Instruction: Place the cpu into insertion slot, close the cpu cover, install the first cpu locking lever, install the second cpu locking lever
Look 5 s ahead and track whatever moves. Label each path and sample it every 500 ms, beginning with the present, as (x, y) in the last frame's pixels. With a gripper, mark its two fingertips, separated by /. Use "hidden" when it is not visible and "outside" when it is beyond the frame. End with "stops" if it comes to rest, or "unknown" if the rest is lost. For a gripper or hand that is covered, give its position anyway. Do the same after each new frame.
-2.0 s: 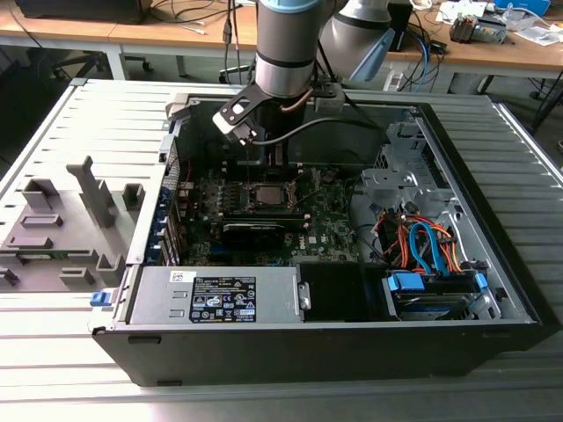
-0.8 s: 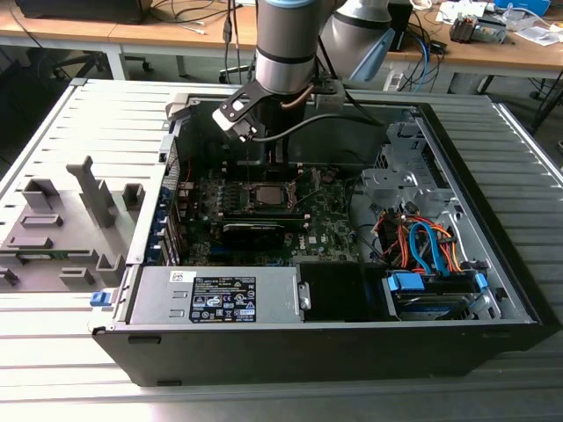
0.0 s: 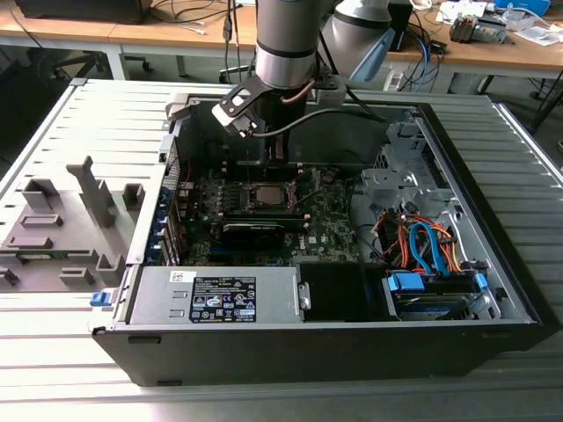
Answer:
gripper: (272, 175)/(272, 175) (272, 173)/(272, 172) (272, 170)/(272, 169) (272, 167)/(272, 167) (273, 165)/(273, 165) (273, 163)/(273, 163) (273, 161)/(273, 161) stops

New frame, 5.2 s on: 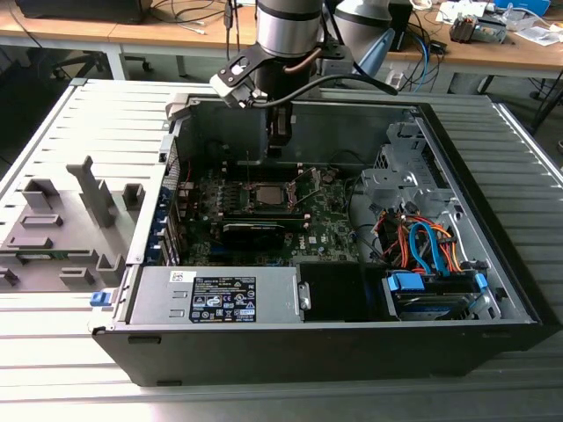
gripper: (273, 157)/(273, 157) (275, 157)/(275, 157) (276, 157)/(276, 157) (279, 157)/(279, 157) (283, 157)/(283, 157) (285, 158)/(285, 157) (286, 158)/(286, 157) (288, 158)/(288, 157) stops

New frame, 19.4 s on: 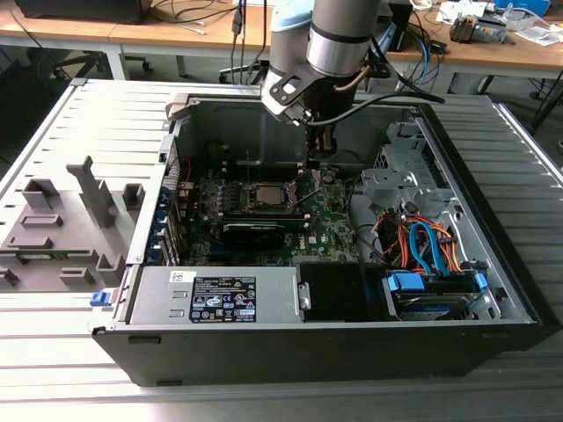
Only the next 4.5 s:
gripper: (311, 168)/(311, 168) (313, 169)/(313, 169) (315, 170)/(315, 169) (317, 170)/(316, 170) (317, 170)/(317, 170) (317, 170)/(317, 170) (317, 171)/(317, 171) (317, 171)/(317, 171) (318, 172)/(318, 172) (321, 174)/(321, 174)

